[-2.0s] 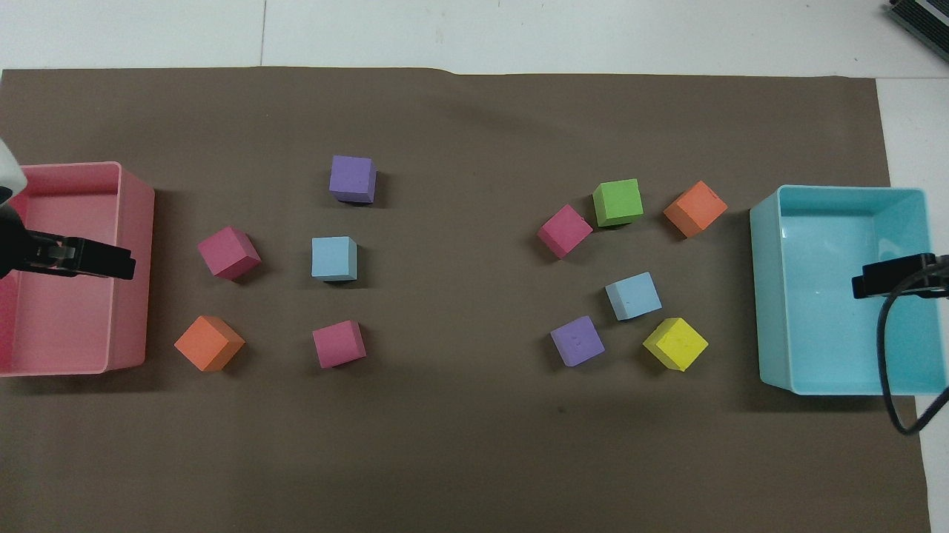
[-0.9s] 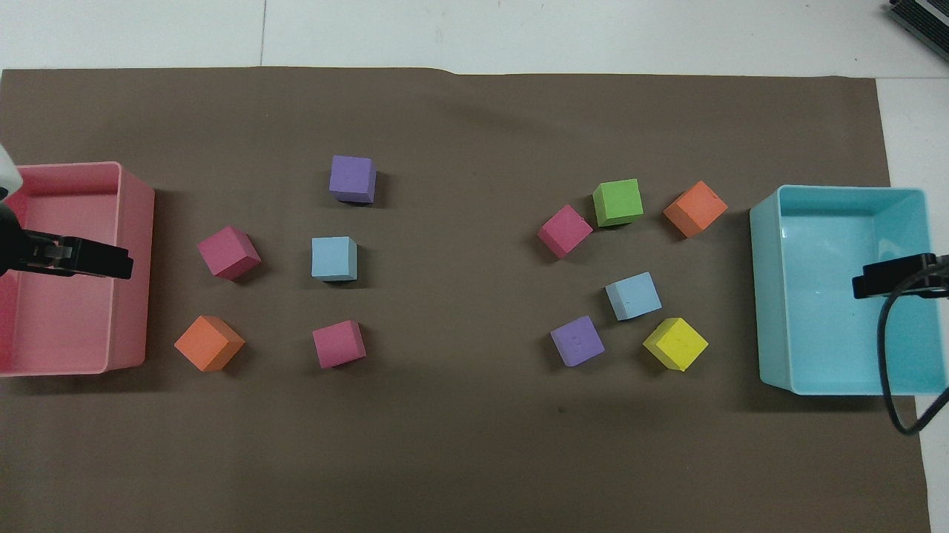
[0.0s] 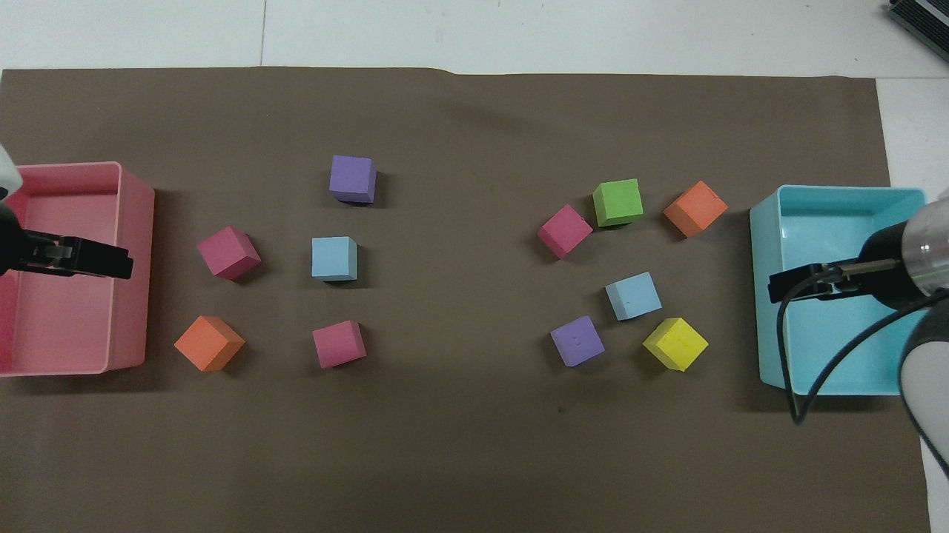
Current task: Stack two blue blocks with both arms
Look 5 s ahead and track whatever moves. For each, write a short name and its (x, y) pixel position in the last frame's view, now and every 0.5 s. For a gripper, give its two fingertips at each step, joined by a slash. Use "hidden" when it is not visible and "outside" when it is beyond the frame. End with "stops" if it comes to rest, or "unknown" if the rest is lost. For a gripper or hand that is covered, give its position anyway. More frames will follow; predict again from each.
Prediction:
light blue block: (633, 296) (633, 296) (633, 296) (633, 296) (633, 296) (633, 296) (633, 296) (633, 296) (633, 295) (635, 286) (643, 279)
robot's left gripper: (120, 266)/(33, 258) (120, 266)/(33, 258) (117, 264)/(29, 256) (97, 243)/(9, 237) (107, 231)/(19, 225) stops
robot's right gripper: (853, 286)/(776, 293) (802, 275)/(732, 285) (756, 278)/(692, 294) (717, 275)/(662, 297) (681, 284)/(631, 307) (659, 284)/(613, 305) (650, 293)/(606, 316) (656, 295)/(614, 316) (647, 299)/(620, 313) (650, 291)/(622, 303) (665, 290)/(634, 300)

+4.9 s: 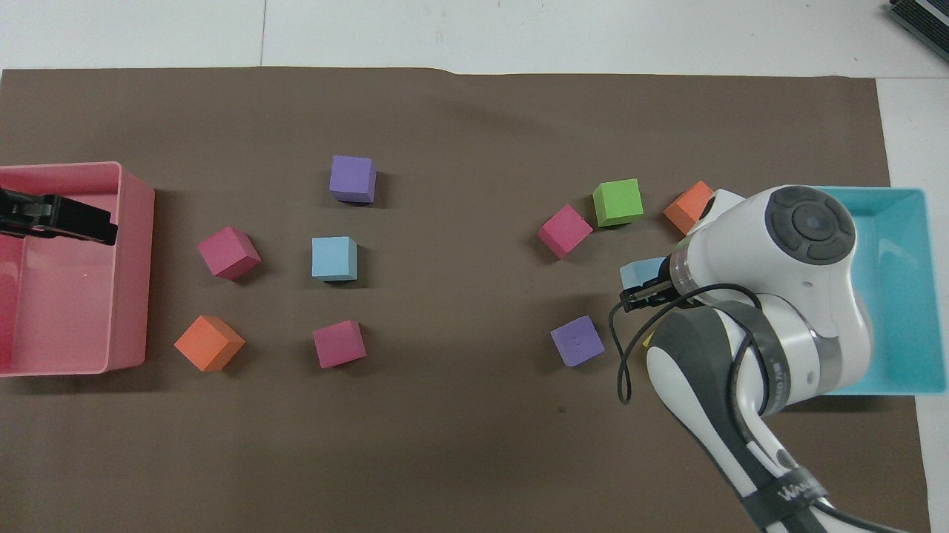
light blue block: (647, 280) (617, 273) (551, 263) hidden hidden hidden hidden hidden hidden hidden (451, 292)
robot's right gripper: (665, 290)/(634, 300) (637, 285)/(603, 294) (565, 274)/(531, 280) (505, 279)/(471, 283) (472, 284)/(439, 288) (464, 284)/(433, 287) (462, 292)/(432, 296) (465, 298)/(436, 304) (468, 298)/(435, 306) (480, 286)/(428, 297) (511, 260)/(453, 264)

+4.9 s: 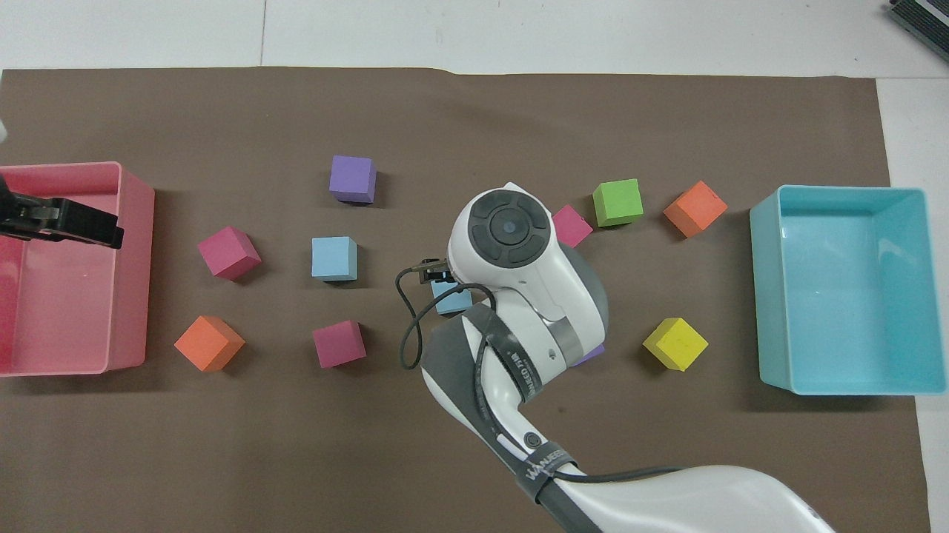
light blue block: (334, 259) (334, 259) (334, 259) (334, 259) (334, 259) (334, 259) (334, 259) (334, 259) (332, 257) (342, 249) (374, 240)
robot's left gripper: (110, 236)/(23, 228) (128, 237)/(41, 231) (210, 223)/(130, 219) (291, 220)/(224, 219) (341, 227)/(283, 228) (348, 244)/(293, 248) (350, 251)/(298, 257) (359, 258)/(308, 263) (343, 256)/(312, 258) (349, 245)/(317, 246) (396, 235)/(362, 243)
robot's right gripper: (499, 268)/(442, 275) (518, 258)/(464, 258) (522, 268)/(474, 265) (508, 277)/(483, 274) (491, 279)/(490, 279) (489, 282)/(489, 282) (490, 289)/(489, 289) stops

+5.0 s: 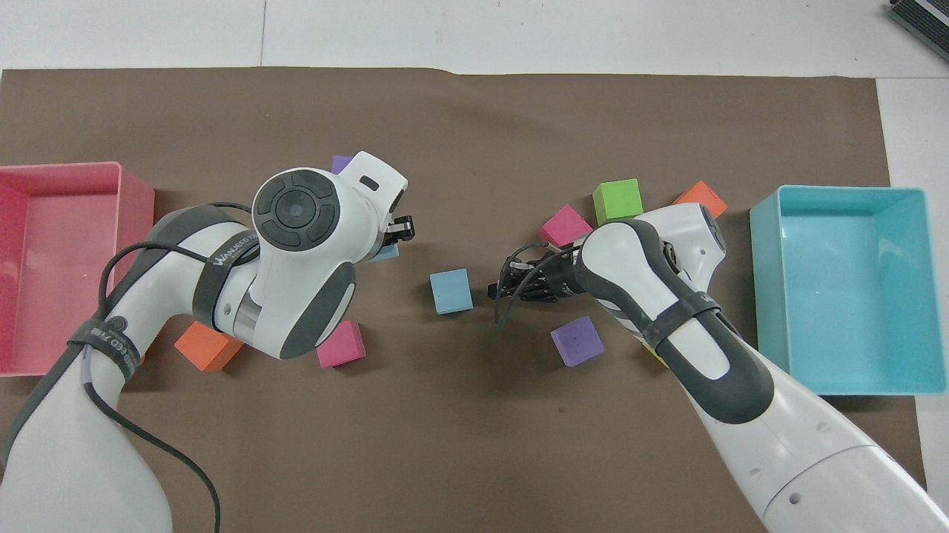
light blue block: (375, 240) (417, 254) (436, 271) (449, 285) stops
robot's left gripper: (397, 236)/(364, 243) (445, 254)/(411, 262) (463, 276)/(430, 282) (464, 284)/(431, 291) (463, 284)/(430, 291) (463, 284)/(430, 291) (462, 284)/(430, 291) (463, 284)/(430, 291) (466, 284)/(427, 291) (474, 281)/(419, 292) (470, 275)/(412, 286)

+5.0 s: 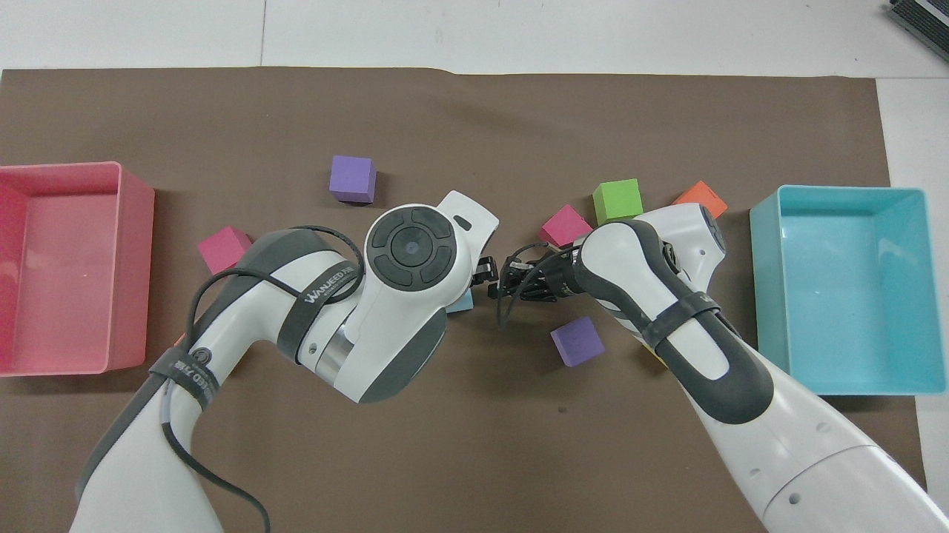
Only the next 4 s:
robot's left gripper: (470, 275)/(411, 286) (408, 273)/(342, 281) (298, 256)/(225, 258) (159, 237)/(80, 232) (64, 247)/outside (54, 244)/outside (54, 247)/outside (61, 251)/outside (74, 252)/outside
robot's right gripper: (490, 293)/(490, 293) (490, 293)/(489, 293) (492, 291)/(491, 291) (525, 285)/(501, 277) (602, 264)/(549, 262) (682, 218)/(619, 224) (777, 225)/(705, 226) (874, 247)/(794, 241) (888, 270)/(806, 263)

